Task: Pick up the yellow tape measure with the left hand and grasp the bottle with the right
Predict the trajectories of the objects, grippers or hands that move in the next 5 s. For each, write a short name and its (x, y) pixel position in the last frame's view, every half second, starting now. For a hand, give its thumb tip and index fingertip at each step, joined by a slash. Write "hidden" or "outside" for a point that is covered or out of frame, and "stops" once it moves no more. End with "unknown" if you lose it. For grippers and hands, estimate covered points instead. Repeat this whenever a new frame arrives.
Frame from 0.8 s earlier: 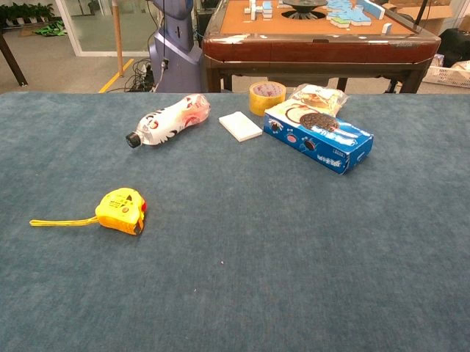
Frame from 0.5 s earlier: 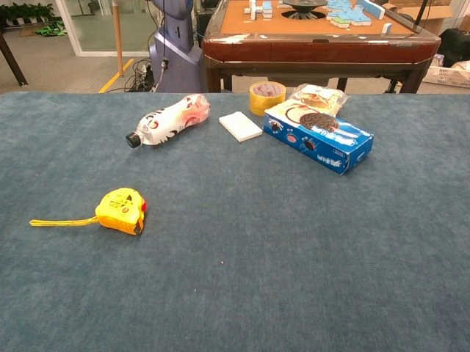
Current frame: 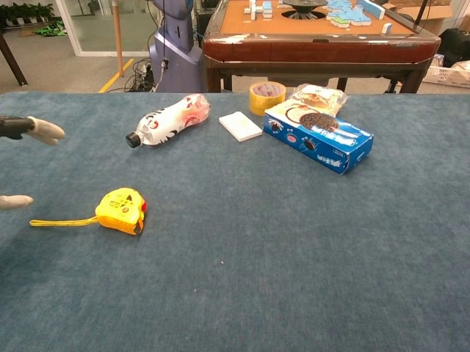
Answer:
yellow tape measure: (121, 211) (121, 211) (121, 211) (124, 208) (126, 200) (127, 161) (134, 120) (139, 101) (132, 93) stops
left robot hand: (32, 200)/(63, 134) (84, 217)/(120, 160) (106, 228)/(135, 186) (113, 225)/(136, 186) (118, 217)/(135, 179) (120, 177)/(130, 141) (129, 136)/(133, 100) (134, 117)/(135, 84) (128, 110)/(128, 76) (128, 110)/(128, 76) (125, 109)/(124, 76)
right robot hand: outside outside outside outside outside outside (274, 72)/(277, 2) (170, 73)/(167, 1) (148, 81)/(147, 12) (142, 78)/(145, 12) (139, 75)/(144, 11)

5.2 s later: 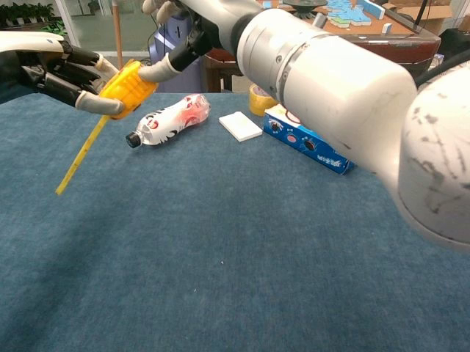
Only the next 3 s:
yellow tape measure: (127, 90) (120, 90) (121, 94) (120, 93) (117, 98) (111, 114) (105, 139)
left robot hand: (123, 107)/(121, 75) (115, 107)/(113, 76) (117, 110)/(115, 79) (117, 109)/(113, 79) (113, 114)/(109, 84) (106, 128)/(105, 99) (99, 153)/(102, 123)
right robot hand: (140, 73)/(145, 11) (147, 46)/(151, 23) (147, 48)/(159, 44) (146, 52)/(160, 50) (154, 46)/(168, 45) (183, 34)/(197, 32) (238, 15)/(252, 14)

